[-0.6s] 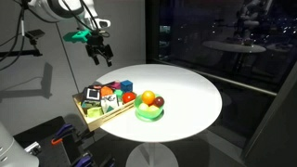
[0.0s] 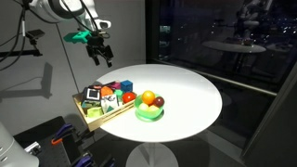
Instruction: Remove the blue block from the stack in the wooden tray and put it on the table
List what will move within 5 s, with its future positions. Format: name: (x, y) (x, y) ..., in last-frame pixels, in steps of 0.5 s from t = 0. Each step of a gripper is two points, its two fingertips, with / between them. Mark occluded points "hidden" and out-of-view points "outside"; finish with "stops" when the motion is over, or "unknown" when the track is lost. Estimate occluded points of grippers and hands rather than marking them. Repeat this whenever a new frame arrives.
blue block: (126, 86) (126, 86) (126, 86) (126, 86) (126, 86) (127, 85) (130, 80) (136, 81) (138, 89) stops
gripper: (110, 67)/(98, 65) (112, 70)/(102, 67) (117, 74)/(108, 70) (124, 78)/(116, 76) (128, 84)/(120, 81) (128, 88)/(122, 86) (130, 83)/(125, 81) (134, 78)/(128, 76) (132, 78)/(126, 75) (125, 77)/(117, 74) (118, 71)/(110, 68)

